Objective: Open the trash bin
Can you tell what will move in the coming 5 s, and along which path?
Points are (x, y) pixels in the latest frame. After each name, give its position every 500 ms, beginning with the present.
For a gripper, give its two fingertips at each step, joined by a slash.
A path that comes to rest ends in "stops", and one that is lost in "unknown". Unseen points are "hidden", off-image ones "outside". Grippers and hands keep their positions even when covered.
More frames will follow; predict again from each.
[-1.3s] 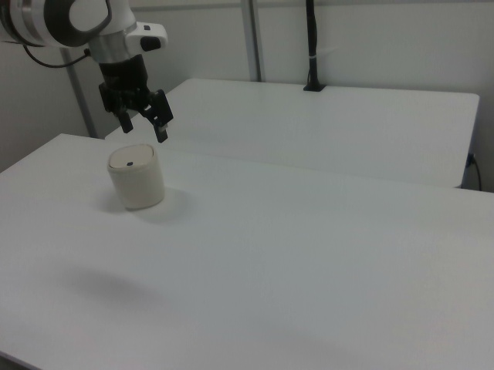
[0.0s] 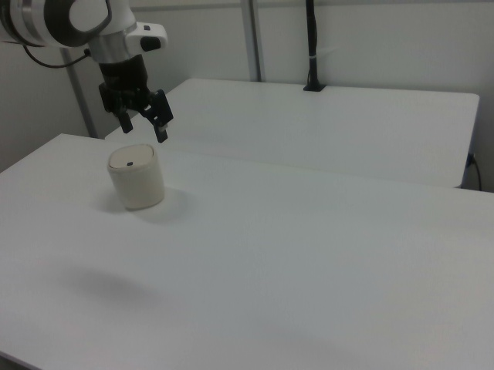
cream trash bin lid: (131, 156) (131, 156) (131, 156) (131, 156) (131, 156) (131, 156) (131, 156) (131, 155) (131, 153) (130, 148) (127, 131)
gripper: (163, 140)/(131, 131) (167, 143)/(132, 138) (158, 130)/(143, 128) (145, 128)/(144, 128) (143, 137)/(142, 137) (135, 148)/(135, 148) (132, 159)/(132, 159) (134, 163)/(134, 163) (134, 163)/(134, 162) (136, 146)/(136, 146) (135, 132)/(124, 124)

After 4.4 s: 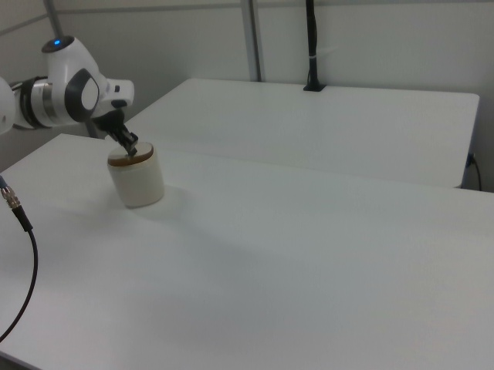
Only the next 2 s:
cream trash bin lid: (130, 152) (127, 135) (127, 131) stops
gripper: (135, 151)/(135, 151) (136, 132)/(128, 126) (136, 128)/(113, 115) (141, 138)/(111, 127) (150, 139)/(117, 129)

